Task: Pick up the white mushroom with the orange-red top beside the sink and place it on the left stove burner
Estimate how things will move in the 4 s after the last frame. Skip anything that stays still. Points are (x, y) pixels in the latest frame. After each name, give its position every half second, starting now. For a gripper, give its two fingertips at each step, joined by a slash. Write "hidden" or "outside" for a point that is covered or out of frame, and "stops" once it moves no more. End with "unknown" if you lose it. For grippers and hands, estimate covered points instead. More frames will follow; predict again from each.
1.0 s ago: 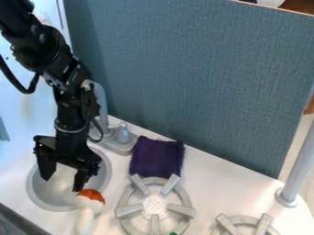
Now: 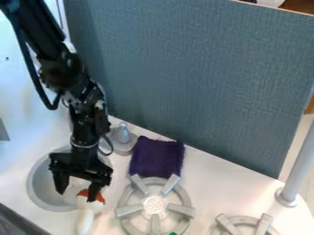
white mushroom with orange-red top: (89, 210) (90, 212) (90, 212) (82, 205) (104, 193) (129, 196) (149, 190) (155, 193) (152, 198)
black robot gripper: (61, 193)/(91, 201) (72, 202)/(101, 209) (77, 206)/(103, 212) (71, 199)/(93, 204) (92, 187)/(115, 192) (117, 189)/(140, 195) (137, 183)/(159, 187) (141, 188)/(167, 194) (134, 187)/(167, 195)

